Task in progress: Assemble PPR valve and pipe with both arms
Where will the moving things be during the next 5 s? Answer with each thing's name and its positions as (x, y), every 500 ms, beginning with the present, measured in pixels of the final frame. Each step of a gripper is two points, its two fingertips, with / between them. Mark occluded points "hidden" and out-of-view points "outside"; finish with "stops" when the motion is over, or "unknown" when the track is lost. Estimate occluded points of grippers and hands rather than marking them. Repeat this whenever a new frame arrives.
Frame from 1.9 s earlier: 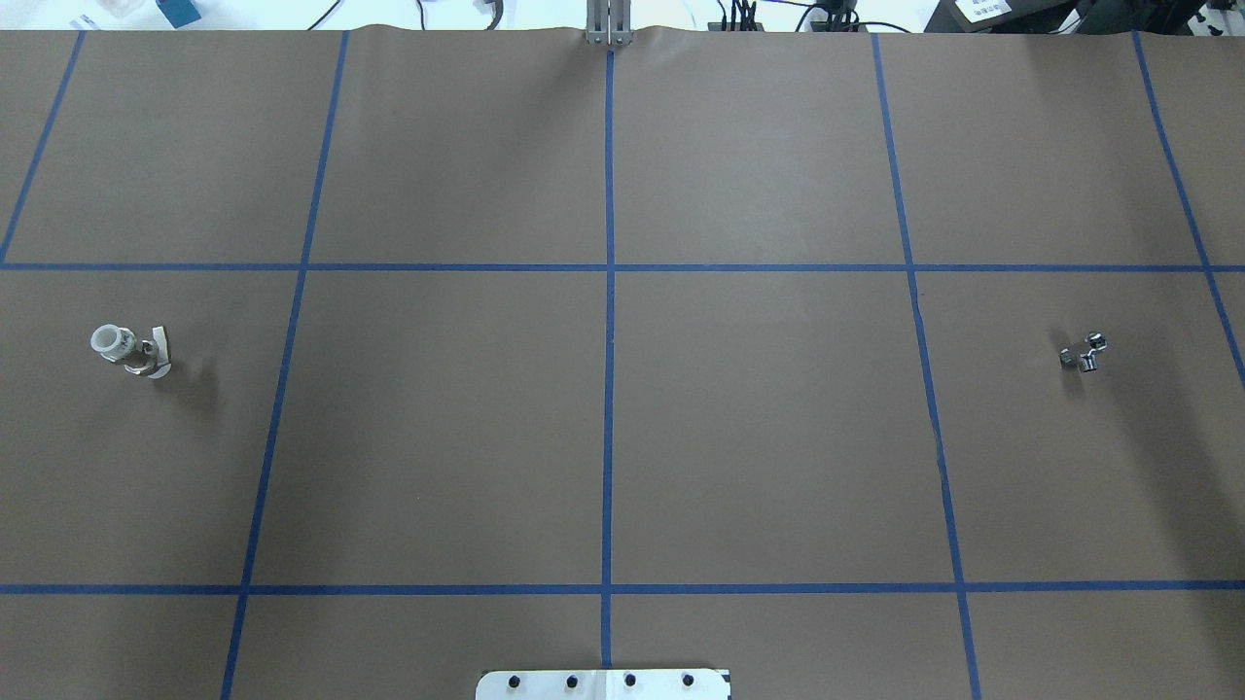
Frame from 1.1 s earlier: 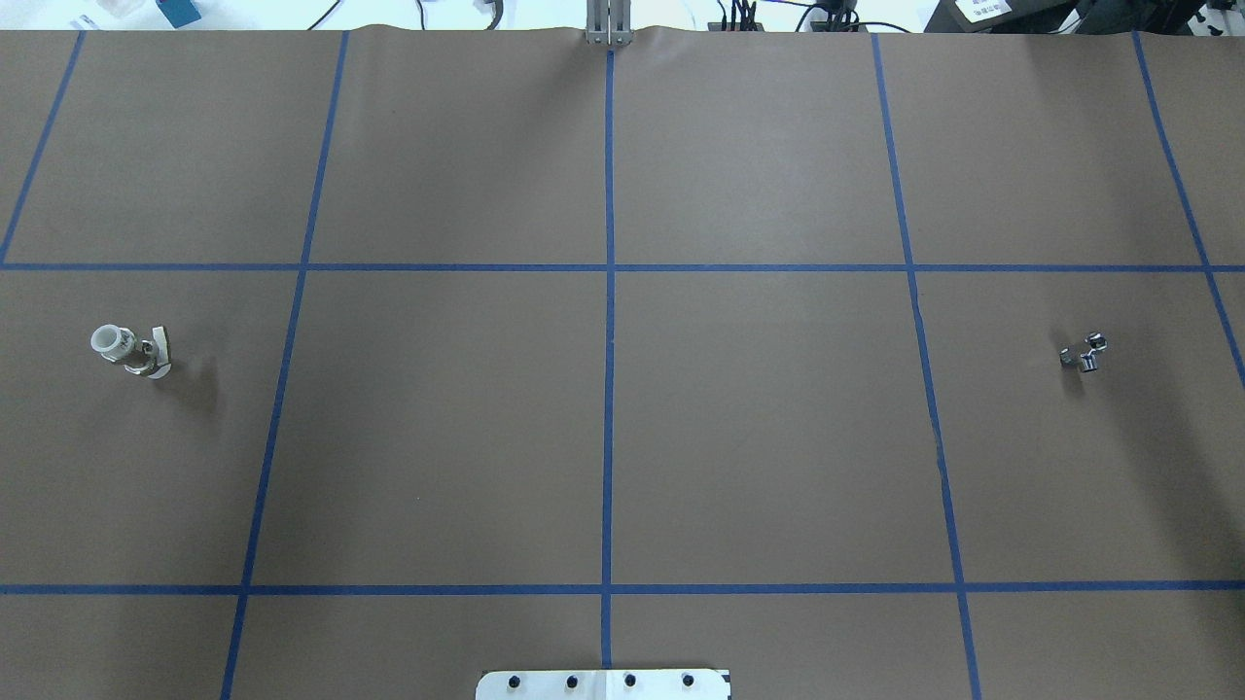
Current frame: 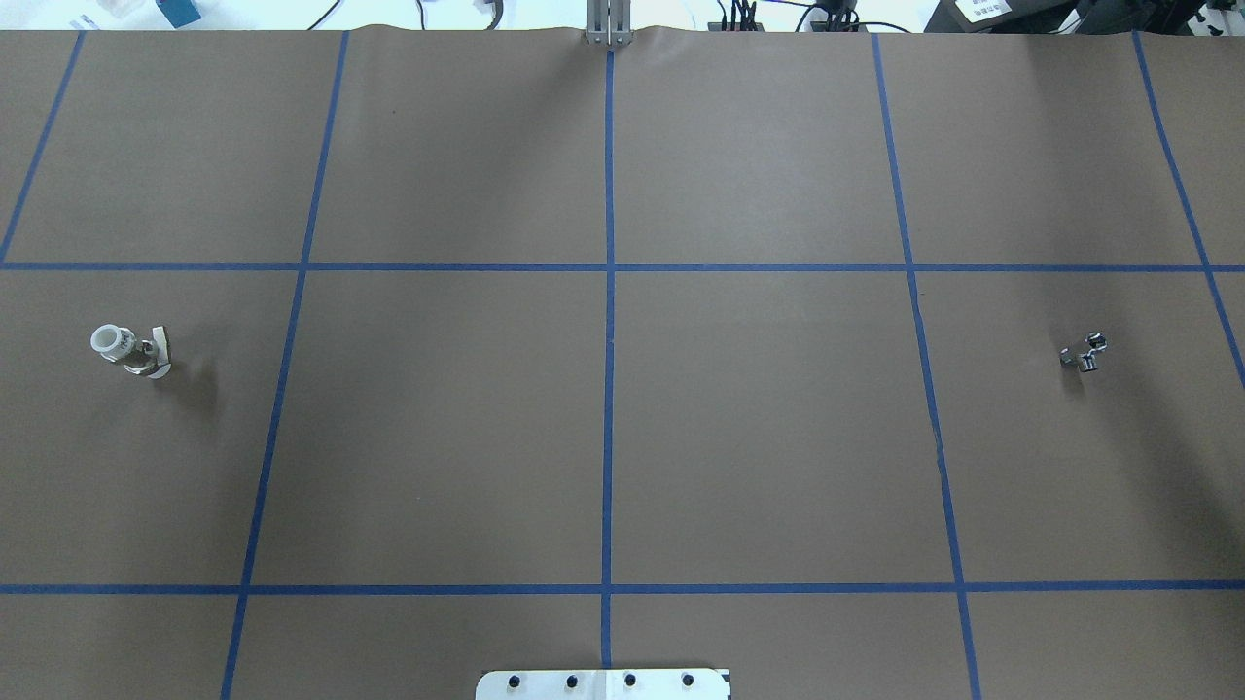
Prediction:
white PPR valve with handle: (132, 352) (132, 352) (132, 352) (132, 352) (132, 352) (132, 352) (132, 352) (138, 350) (207, 345) (331, 341) (455, 336)
robot's left gripper: outside outside (18, 311)/(81, 343) (51, 316)/(112, 344) (81, 324)/(140, 351) (95, 339)/(151, 365) (110, 347)/(148, 365) (117, 347)/(148, 362) (138, 334)/(168, 346) (258, 306)/(291, 311) (429, 323)/(466, 324)

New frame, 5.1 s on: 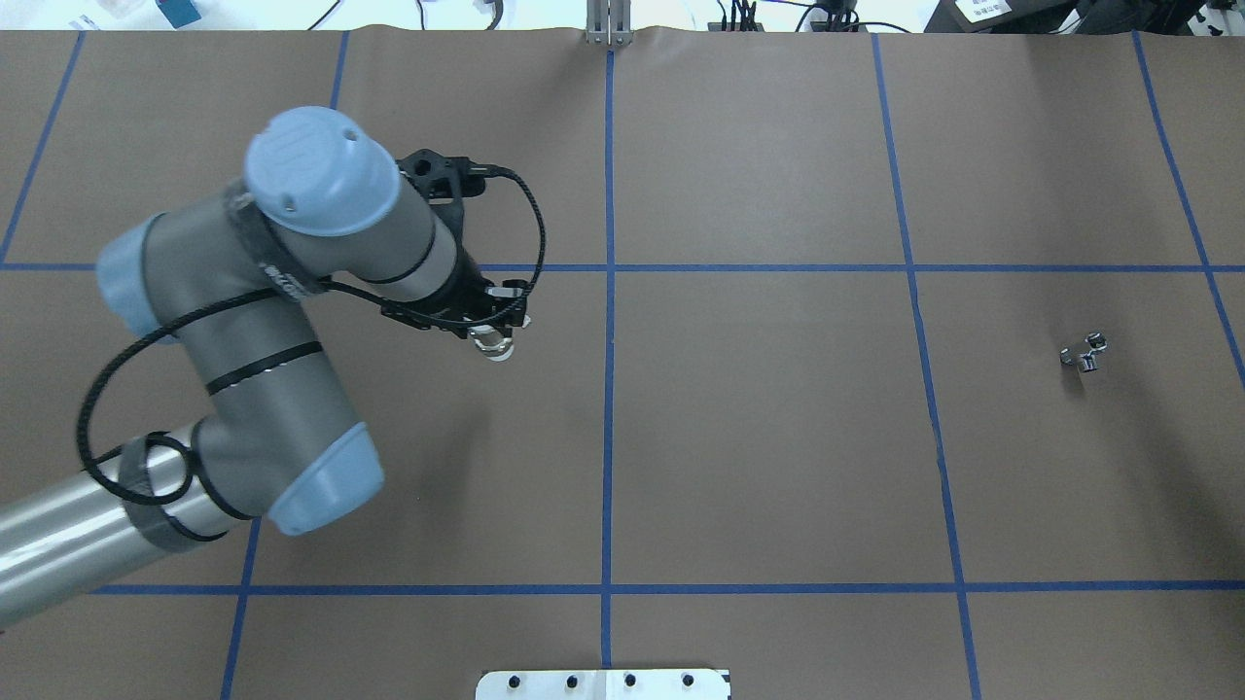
white PPR valve with handle: (486, 334) (584, 335) (602, 347) (608, 355) stops
robot's left gripper: (468, 330)/(507, 329) (568, 333)/(606, 331) (584, 349)/(621, 347) (591, 359)/(628, 357) (594, 362)/(630, 360) (578, 360)/(646, 357) (574, 355)/(654, 353) (397, 329)/(489, 345) (28, 225)/(116, 272) outside outside
robot's right gripper: outside outside outside outside outside outside outside outside (1185, 270)/outside (1106, 311)/(1180, 303) (1082, 330)/(1150, 321)

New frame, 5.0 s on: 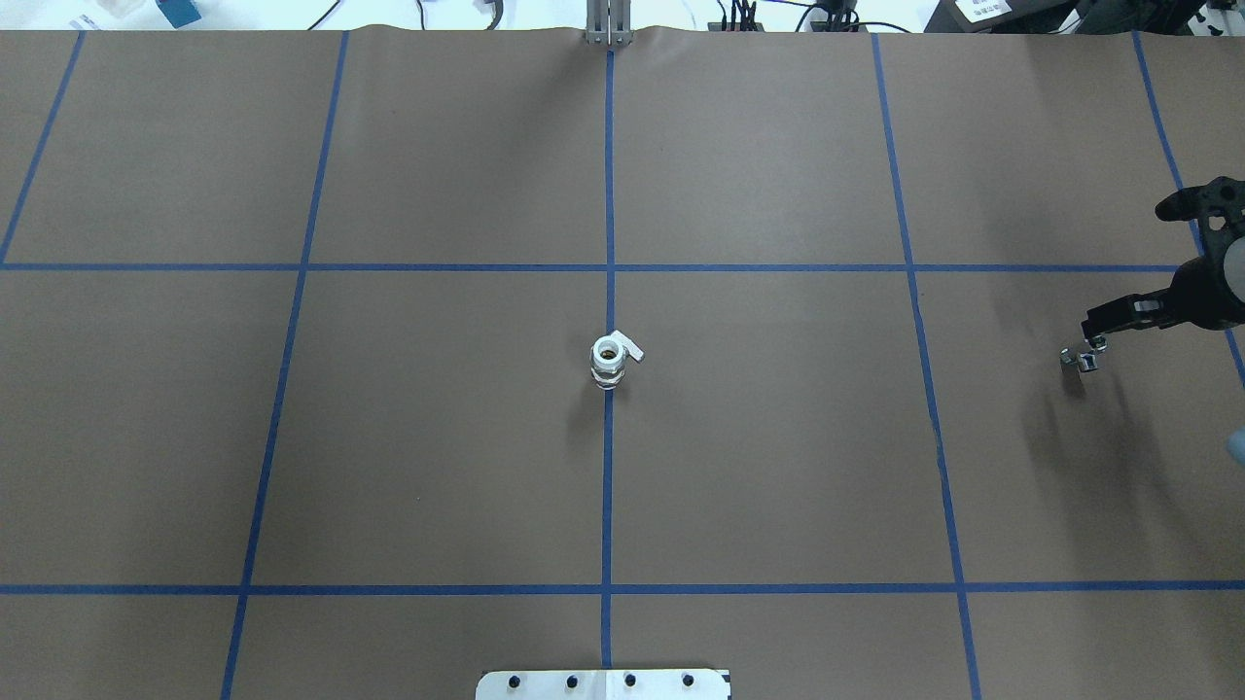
chrome pipe fitting: (1084, 354) (1084, 354) (1084, 354) (1084, 354) (1084, 354) (1063, 341) (994, 296) (848, 271) (723, 281) (642, 302) (605, 323)
robot's right gripper: (1083, 329)/(1151, 320) (1058, 357)/(1123, 347) (1048, 349)/(1085, 342) (1045, 345)/(1082, 339) (1054, 348)/(1081, 343) (1041, 333)/(1060, 330) (980, 285)/(1000, 284) (823, 249)/(847, 253) (673, 259)/(699, 267) (606, 291)/(630, 298) (596, 312)/(620, 319)

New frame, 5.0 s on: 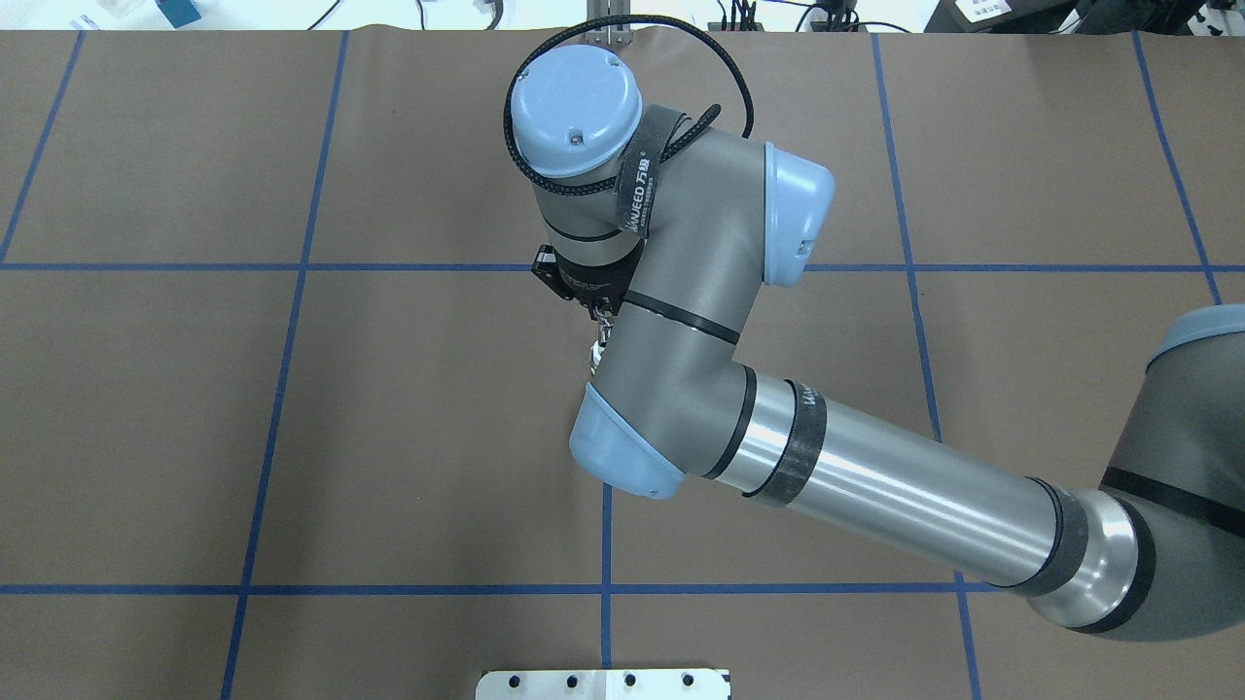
chrome pipe fitting: (605, 323) (600, 332) (601, 339) (604, 344) stops
robot's right gripper: (597, 312)/(620, 318) (589, 319)/(612, 325) (593, 325)/(615, 331) (595, 328)/(618, 334) (596, 331)/(618, 337) stops

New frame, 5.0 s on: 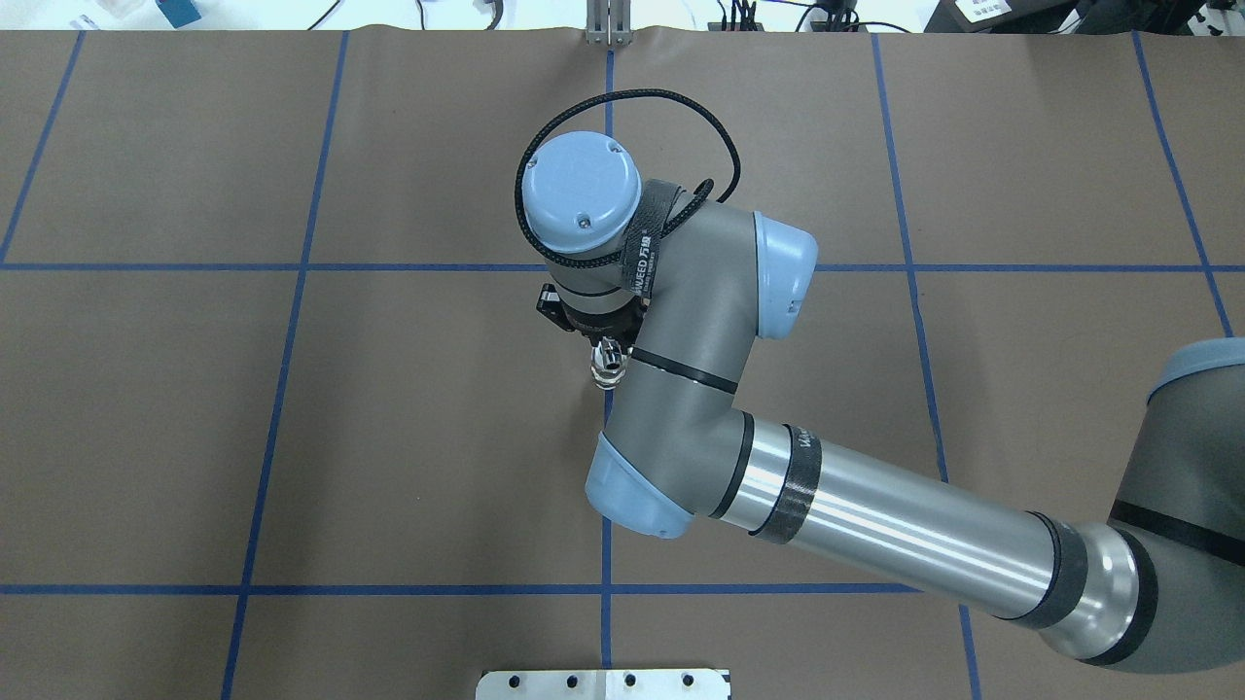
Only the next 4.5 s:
robot's right gripper: (596, 338)/(621, 344) (589, 335)/(627, 344) (567, 310)/(642, 328) (645, 275)/(729, 291) (858, 208)/(945, 206) (1065, 209)/(1148, 189) outside outside outside outside

